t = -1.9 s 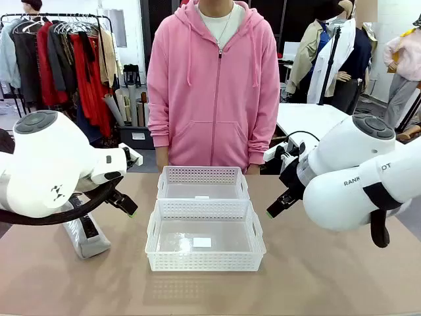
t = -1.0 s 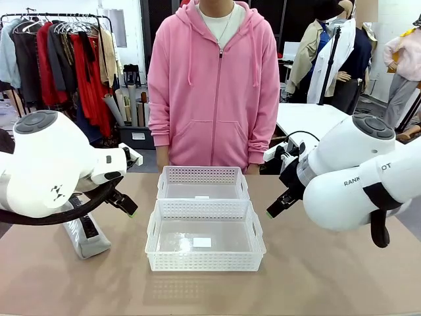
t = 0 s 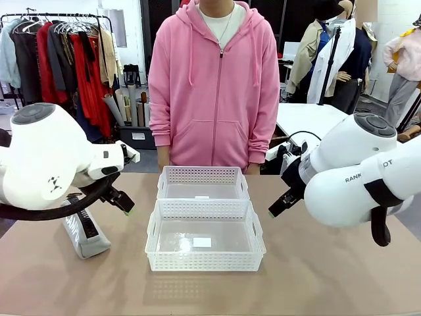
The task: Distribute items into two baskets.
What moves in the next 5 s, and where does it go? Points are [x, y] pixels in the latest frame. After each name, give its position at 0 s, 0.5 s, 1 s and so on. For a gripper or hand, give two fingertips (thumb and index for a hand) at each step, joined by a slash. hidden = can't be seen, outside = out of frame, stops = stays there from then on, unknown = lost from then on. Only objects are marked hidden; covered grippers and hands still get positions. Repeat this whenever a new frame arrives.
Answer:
hand on the left: [170, 176]/[166, 184] [171, 176]/[167, 184] [175, 176]/[170, 184] [182, 172]/[177, 180] [191, 155]/[186, 160] [162, 122]/[153, 130] [150, 141]/[131, 149] [138, 160]/[109, 169] [133, 167]/[101, 176] stops
robot's left gripper: [130, 212]/[107, 199] [114, 186]/[92, 176] [53, 151]/[30, 149] outside [4, 131]/outside [5, 129]/outside [5, 129]/outside [5, 129]/outside [6, 130]/outside [42, 139]/[13, 145] [61, 160]/[25, 167]
robot's right gripper: [293, 200]/[272, 214] [302, 183]/[281, 190] [349, 155]/[329, 154] [394, 142]/[379, 134] [402, 145]/[388, 136] stops

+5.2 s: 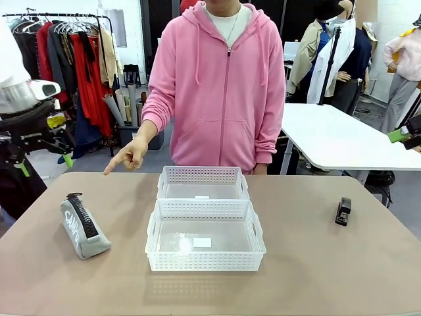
grey zippered pencil pouch: [84, 228] [84, 228] [84, 228] [84, 228] [84, 228] [84, 228] [84, 230] [85, 230] [85, 230] [81, 230] [52, 198]
hand on the left: [137, 166]/[105, 174] [139, 166]/[106, 175] [138, 166]/[105, 174] [137, 166]/[105, 175] [137, 166]/[105, 175] [149, 164]/[127, 170] [178, 171]/[173, 180] [176, 174]/[171, 183] stops
robot's left gripper: [68, 166]/[31, 173] [78, 178]/[41, 189] [83, 187]/[49, 199] [88, 203]/[55, 217] [94, 213]/[62, 227] [90, 218]/[69, 226] [81, 222]/[77, 224] [81, 223]/[79, 224] [81, 223]/[79, 224] [79, 222]/[77, 223] [60, 195]/[58, 195]

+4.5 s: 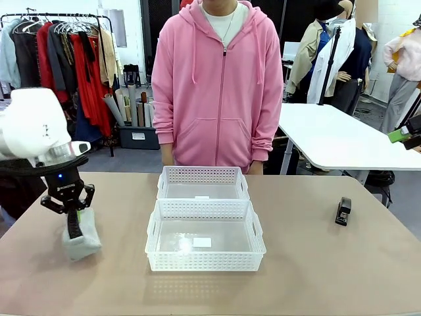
grey zippered pencil pouch: [81, 230] [52, 198] [27, 171] [20, 162] [20, 162] [20, 162] [20, 162] [20, 162] [21, 162] [21, 162] [35, 160]
hand on the left: [174, 173]/[169, 182] [174, 173]/[169, 182] [174, 173]/[168, 182] [174, 173]/[168, 182] [172, 173]/[167, 182] [204, 152]/[198, 157] [219, 138]/[210, 143] [215, 146]/[206, 154] [214, 147]/[206, 156] [213, 151]/[206, 159] [214, 152]/[206, 161]
robot's left gripper: [79, 222]/[77, 223] [60, 195]/[58, 195] [37, 164]/[36, 163] [28, 159]/[27, 158] [29, 160]/[28, 159] [29, 160]/[28, 159] [29, 160]/[28, 159] [29, 160]/[28, 159] [29, 160]/[28, 159] [29, 160]/[28, 159] [39, 158]/[38, 157]

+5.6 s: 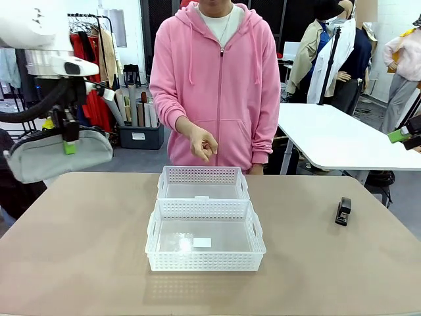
grey zippered pencil pouch: [60, 155] [87, 153] [103, 157] [120, 162] [130, 166] [102, 165] [51, 167] [61, 170] stops
hand on the left: [216, 153]/[207, 161] [218, 153]/[209, 161] [217, 134]/[208, 135] [217, 115]/[208, 108] [220, 91]/[208, 72] [233, 58]/[207, 18] [221, 66]/[197, 33] [217, 69]/[194, 39] [219, 70]/[197, 39] [221, 100]/[201, 82] [219, 154]/[202, 165]
hand on the right: [249, 179]/[253, 188] [251, 180]/[255, 188] [251, 180]/[255, 189] [251, 180]/[256, 189] [251, 180]/[255, 189] [247, 179]/[251, 187] [241, 177]/[246, 186] [239, 178]/[244, 186] [241, 177]/[245, 186] [244, 178]/[249, 186] [247, 177]/[252, 186]
robot's left gripper: [70, 153]/[70, 153] [94, 152]/[94, 151] [115, 154]/[115, 153] [129, 158]/[129, 157] [142, 164]/[141, 164] [111, 163]/[111, 162] [60, 167]/[60, 166] [71, 170]/[71, 169] stops

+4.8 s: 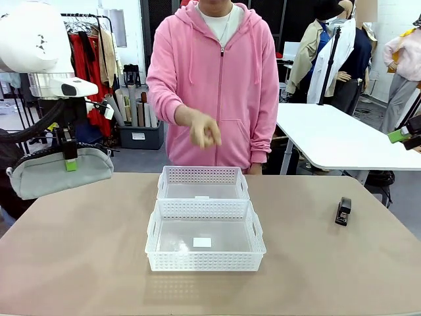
grey zippered pencil pouch: [62, 171] [62, 171] [62, 171] [64, 172] [82, 183] [105, 195] [128, 201] [156, 207] [176, 202] [193, 210] [200, 217]
hand on the left: [220, 144]/[202, 147] [219, 169]/[203, 192] [216, 164]/[201, 186] [214, 163]/[200, 184] [213, 162]/[199, 183] [216, 162]/[202, 182] [220, 163]/[206, 181] [225, 163]/[211, 181] stops
hand on the right: [247, 178]/[252, 186] [247, 177]/[252, 186] [243, 175]/[247, 184] [239, 175]/[244, 184] [239, 176]/[244, 184] [242, 175]/[247, 184] [248, 177]/[253, 185] [255, 178]/[260, 186] stops
robot's left gripper: [72, 170]/[72, 169] [72, 170]/[72, 169] [72, 170]/[72, 169] [74, 171]/[74, 170] [91, 181]/[91, 181] [116, 193]/[116, 192] [137, 201]/[137, 200] [166, 207]/[166, 205] [186, 198]/[186, 197] [206, 210]/[206, 208] [207, 214]/[207, 213]

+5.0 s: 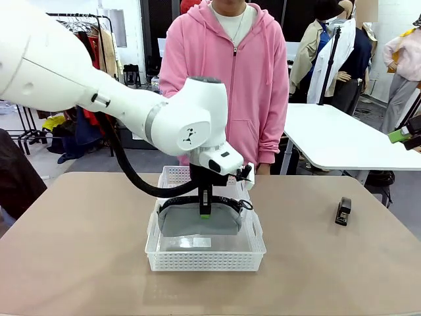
grey zippered pencil pouch: [200, 217] [199, 228] [200, 228] [200, 231] stops
hand on the left: [224, 164]/[210, 181] [222, 164]/[209, 181] [206, 157]/[195, 170] [196, 164]/[188, 175] [185, 171]/[181, 180] [187, 172]/[182, 182] [180, 173]/[175, 182] [175, 174]/[170, 182] stops
robot's left gripper: [207, 214]/[207, 213] [206, 227]/[207, 226] [207, 228]/[208, 225] [208, 220]/[208, 206] [198, 207]/[197, 186] [200, 208]/[199, 188] [200, 209]/[199, 188] [200, 208]/[199, 188] [183, 165]/[178, 148] [121, 143]/[113, 129] [66, 133]/[54, 124]

